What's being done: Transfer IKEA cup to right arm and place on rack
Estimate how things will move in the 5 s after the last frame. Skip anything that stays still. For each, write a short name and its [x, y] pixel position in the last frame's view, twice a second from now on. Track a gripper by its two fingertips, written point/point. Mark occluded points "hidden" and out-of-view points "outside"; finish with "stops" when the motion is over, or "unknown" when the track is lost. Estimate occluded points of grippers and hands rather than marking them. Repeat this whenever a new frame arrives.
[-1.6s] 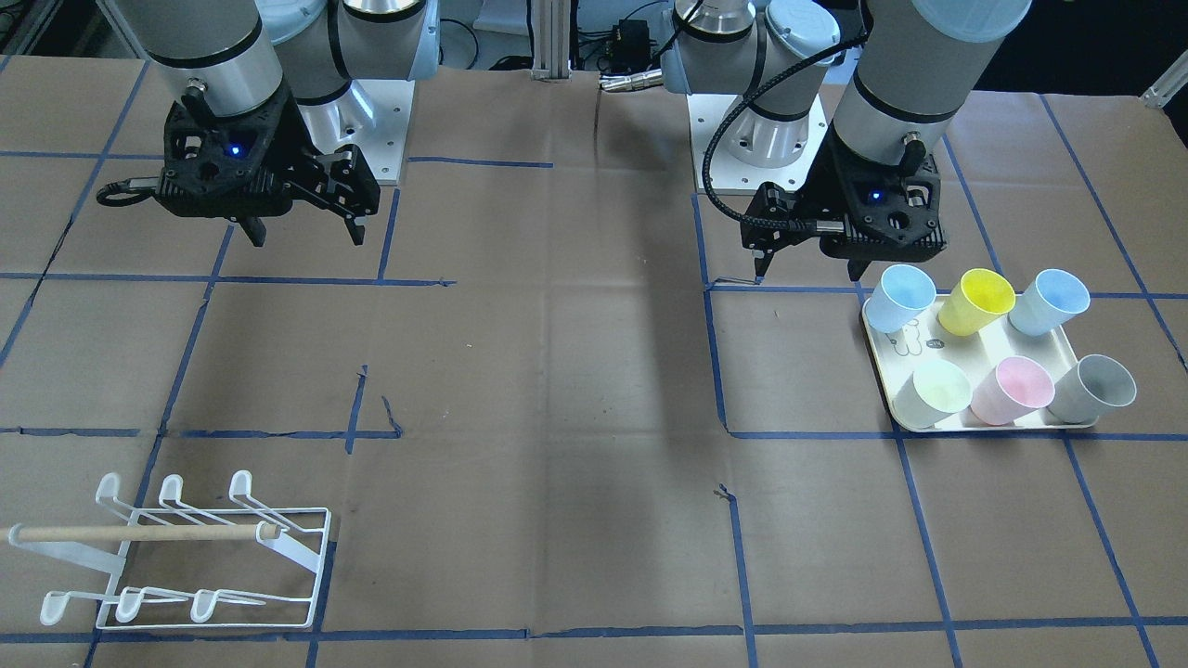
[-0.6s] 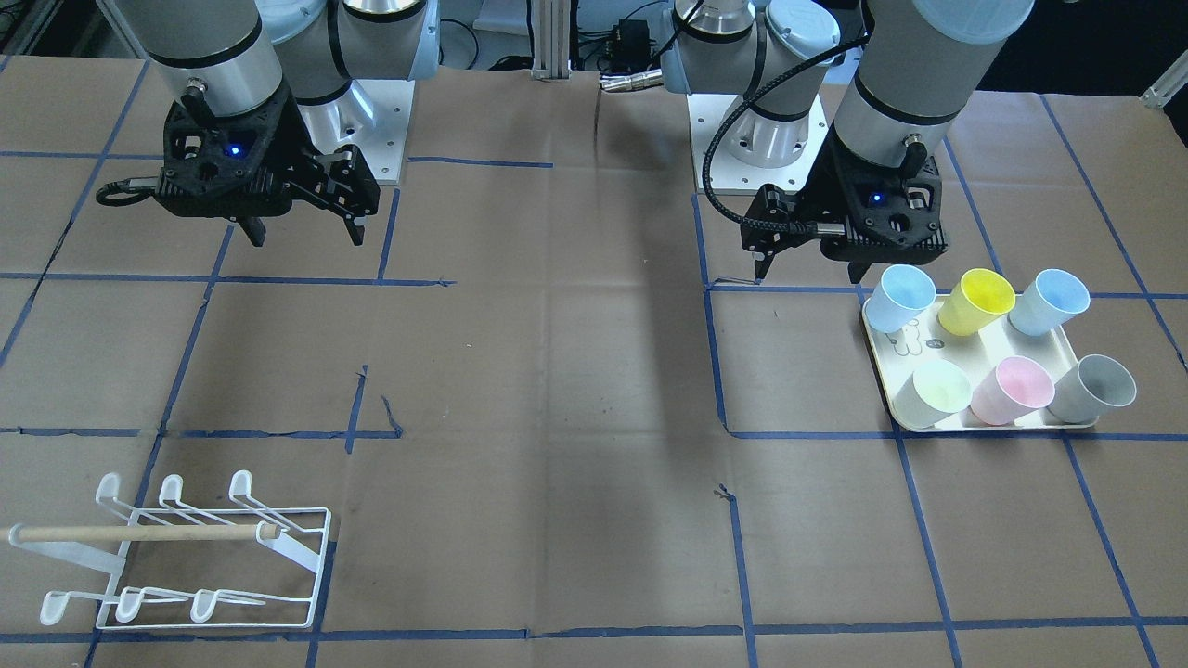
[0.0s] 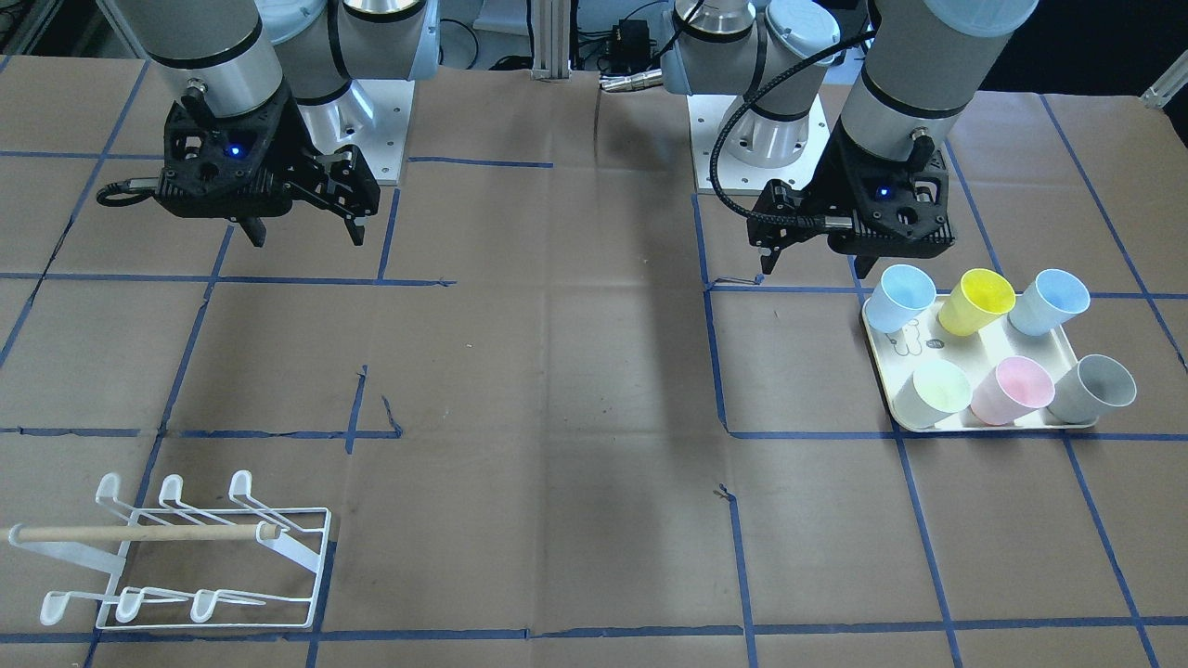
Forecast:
white cup: [932, 393] [932, 393] [932, 393] [932, 393] [932, 393] [932, 393] [933, 394] [933, 395] [945, 393] [984, 386] [998, 364]
robot's left gripper: [854, 273]/[770, 270] [922, 288]/[840, 289] [1008, 297]/[929, 293] [1006, 325]/[931, 322] [962, 368]/[895, 366] [937, 374]/[873, 372] [933, 374]/[871, 372] [935, 376]/[890, 375] [925, 376]/[924, 376] [963, 368]/[961, 368] [990, 329]/[988, 329]
robot's right gripper: [358, 238]/[268, 240] [358, 238]/[268, 240] [358, 238]/[268, 240] [357, 238]/[267, 239] [357, 238]/[267, 239] [357, 238]/[268, 240] [358, 238]/[268, 240] [358, 238]/[268, 240] [358, 238]/[268, 240] [359, 241]/[268, 243] [403, 290]/[318, 298]

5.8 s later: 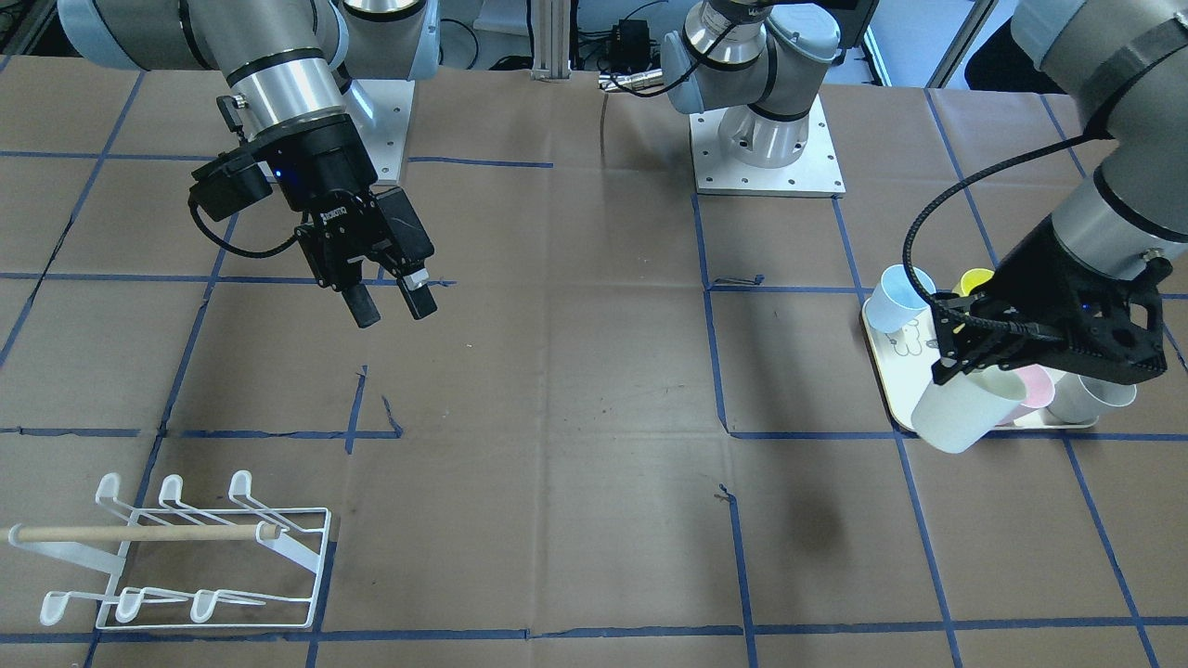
white cup: [965, 410] [861, 411] [764, 406] [695, 378] [625, 351] [572, 329] [567, 324] stops
robot's left gripper: [942, 375]/[940, 375] [834, 395]/[832, 394] [738, 355]/[736, 353] [642, 291]/[640, 289] [601, 300]/[599, 298] [565, 294]/[563, 292] stops
robot's right gripper: [425, 315]/[374, 324] [431, 278]/[412, 299] [445, 248]/[453, 270] [471, 238]/[475, 260] [491, 235]/[495, 255] [528, 269]/[526, 284] [543, 298]/[538, 309] [549, 321]/[543, 330] [551, 334]/[546, 341] [552, 338]/[546, 344] [556, 346]/[551, 350]

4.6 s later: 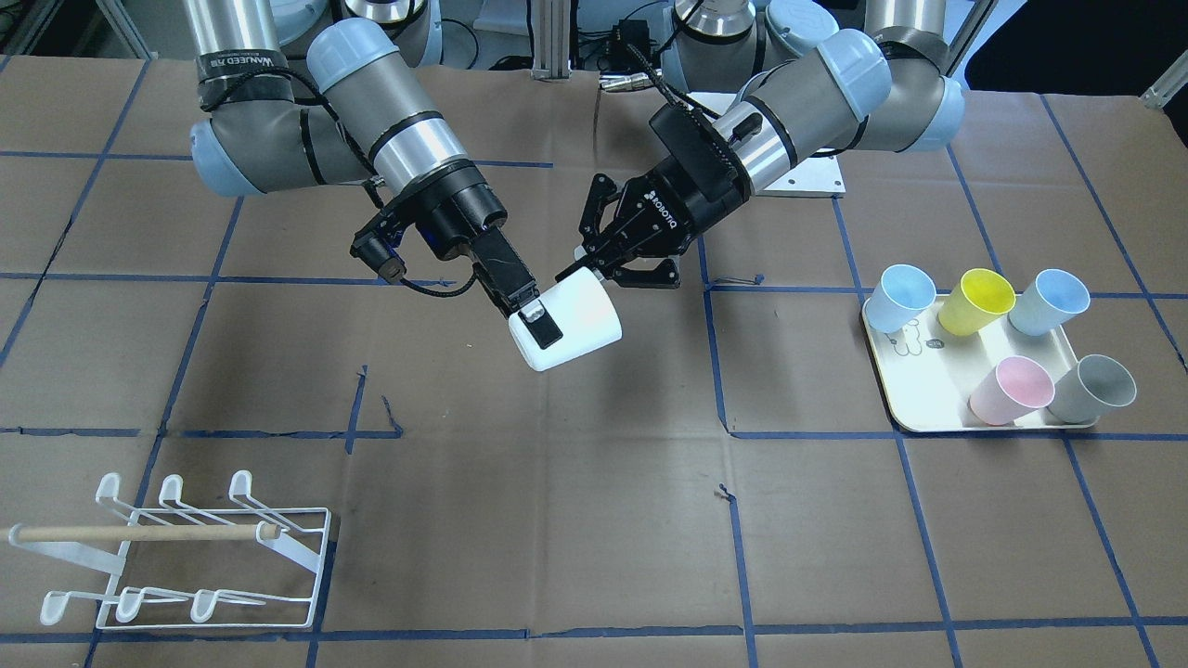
white cup: [564, 321] [564, 320] [564, 319] [532, 342] [496, 367] [450, 407] [354, 488] [225, 563] [150, 618] [137, 638] [159, 628]
robot's left gripper: [560, 289]/[559, 287] [560, 289]/[559, 287] [561, 288]/[557, 282] [593, 309]/[549, 248] [670, 341]/[609, 271] [779, 377]/[704, 322] [846, 399]/[761, 357] [858, 342]/[770, 313] [864, 250]/[774, 233] [873, 211]/[786, 203] [955, 206]/[877, 206]
robot's right gripper: [553, 339]/[547, 345] [556, 347]/[551, 350] [556, 347]/[551, 351] [556, 347]/[551, 351] [530, 370]/[522, 376] [449, 425]/[431, 438] [365, 507]/[308, 524] [241, 570]/[153, 587] [154, 665]/outside [174, 664]/outside [197, 649]/[118, 659]

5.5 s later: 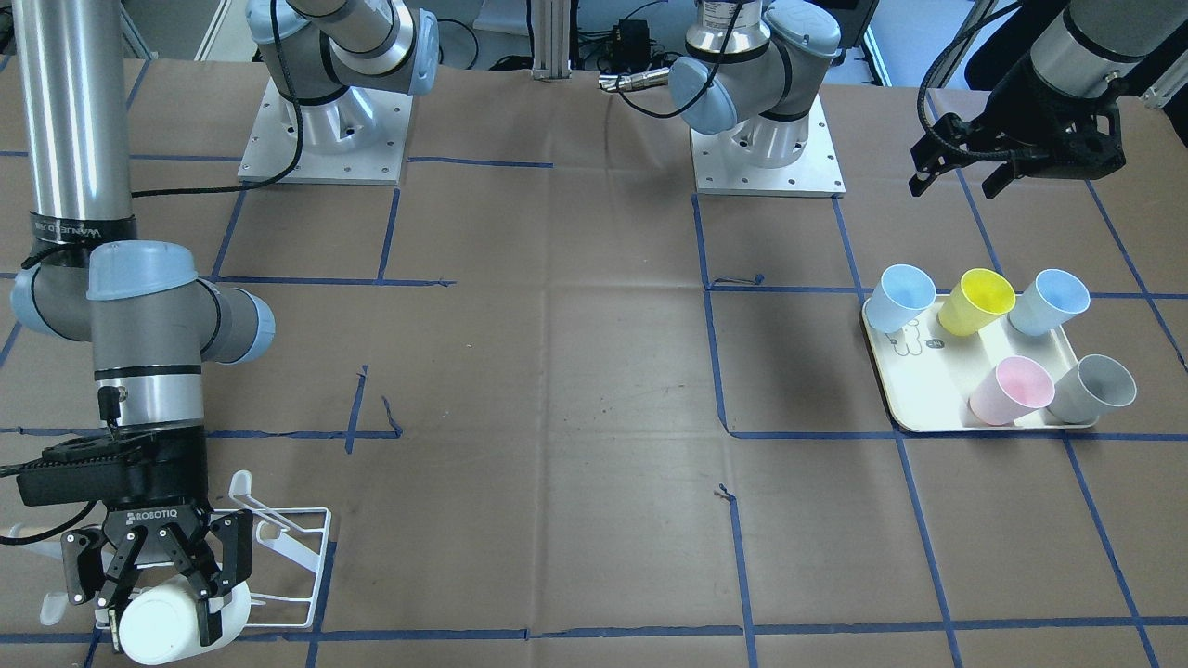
white cup: [180, 618] [197, 616] [213, 615] stops
light blue cup: [900, 299] [900, 299] [900, 299] [900, 299] [900, 299] [911, 300] [931, 302] [951, 304] [970, 321] [987, 348] [1005, 376]
robot's left gripper: [980, 194]/[913, 193] [962, 209]/[899, 209] [931, 247]/[872, 248] [912, 269]/[856, 267] [909, 288]/[854, 285] [907, 292]/[853, 288] [888, 292]/[869, 290] [907, 293]/[906, 293] [987, 263]/[985, 263] [1057, 259]/[1055, 259] [1001, 338]/[999, 337]
robot's right gripper: [207, 643]/[130, 653] [216, 634]/[112, 645] [192, 614]/[75, 627] [233, 494]/[112, 519] [331, 351]/[250, 392] [421, 316]/[389, 354] [415, 315]/[417, 342] [416, 324]/[419, 345] stops

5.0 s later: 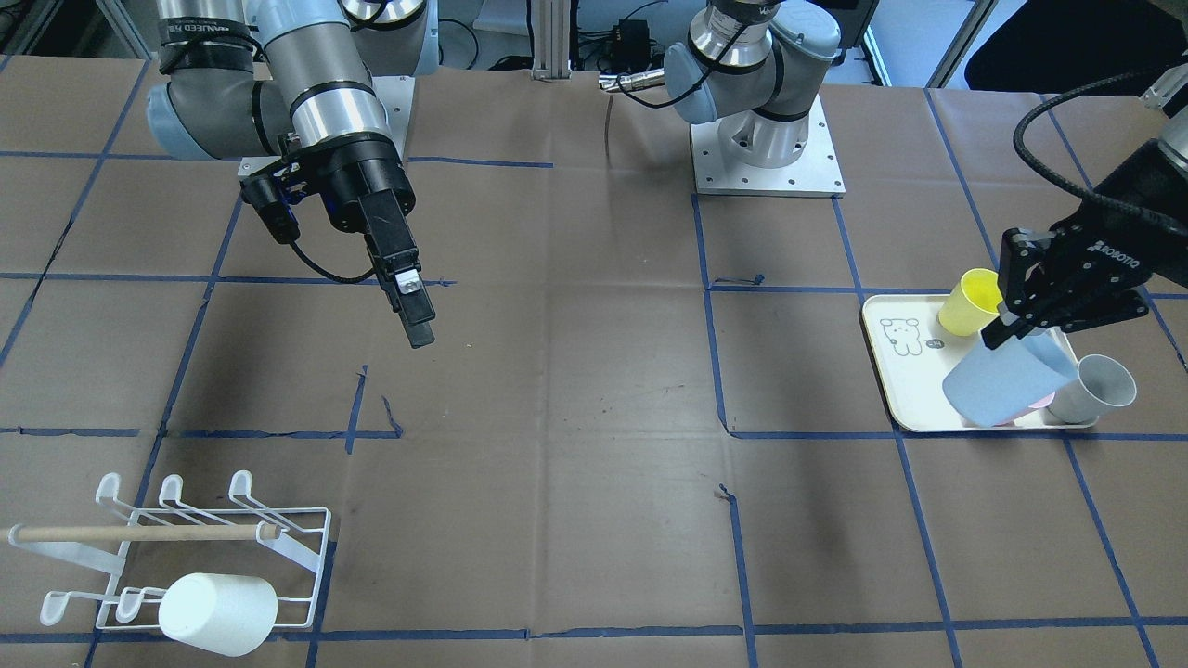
light blue cup: [1006, 379] [906, 386] [806, 393] [729, 374] [669, 354] [639, 340] [617, 330] [605, 325] stops
robot's left gripper: [994, 341]/[991, 340] [903, 349]/[901, 347] [800, 348]/[798, 345] [711, 334]/[710, 332] [668, 324]/[667, 322] [626, 297]/[624, 295] [613, 292]/[612, 290] stops
robot's right gripper: [423, 321]/[425, 343] [424, 321]/[426, 343] [425, 321]/[426, 343] [445, 311]/[444, 335] [476, 305]/[469, 326] [501, 304]/[496, 318] [522, 292]/[517, 309] [545, 290]/[539, 305] [564, 316]/[558, 325] [574, 328]/[569, 332] [588, 336]/[581, 337]

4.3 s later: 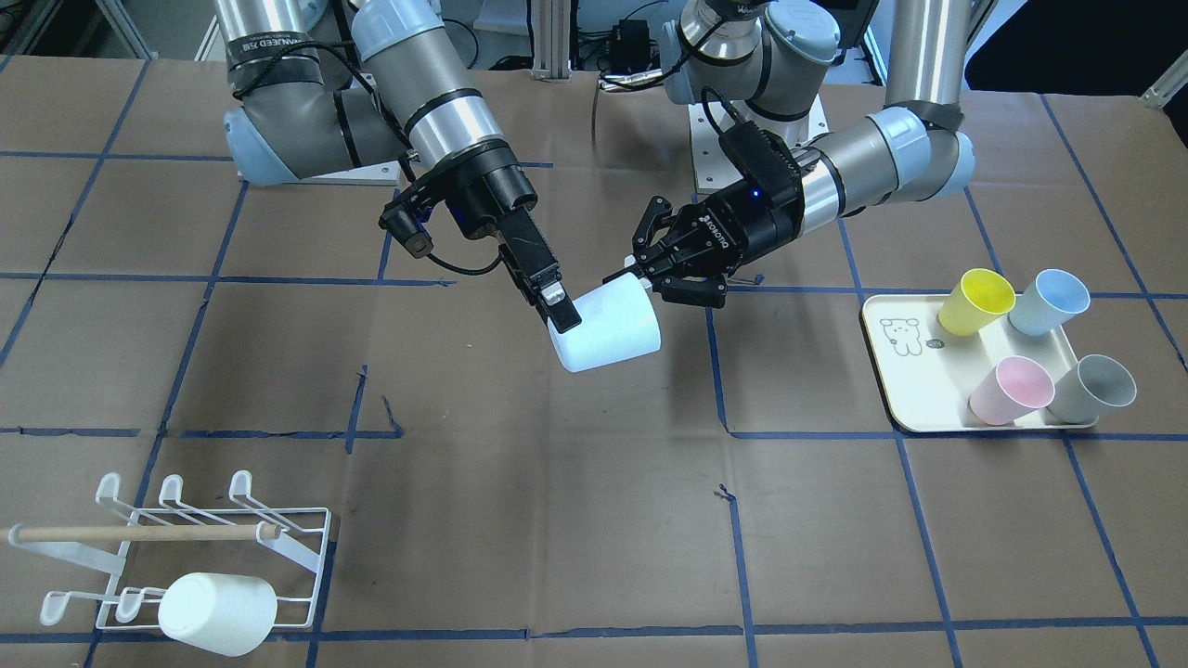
light blue cup: [605, 325] [605, 325] [605, 325] [606, 324] [607, 322] [607, 321] [606, 322] [568, 346] [399, 424] [230, 502] [78, 576]
robot's left gripper: [605, 292]/[604, 290] [605, 292]/[604, 290] [605, 292]/[604, 290] [605, 292]/[603, 289] [617, 307]/[597, 273] [639, 320]/[597, 249] [696, 342]/[644, 272] [803, 402]/[733, 336] [887, 495]/[801, 444] [890, 496]/[798, 454] [888, 409]/[797, 388]
robot's right gripper: [571, 326]/[565, 331] [583, 333]/[576, 335] [595, 336]/[586, 338] [601, 337]/[593, 339] [604, 337]/[596, 339] [604, 338]/[596, 340] [604, 338]/[595, 340] [585, 356]/[575, 359] [429, 432]/[408, 440] [255, 501]/[208, 510] [95, 588]/[13, 595]

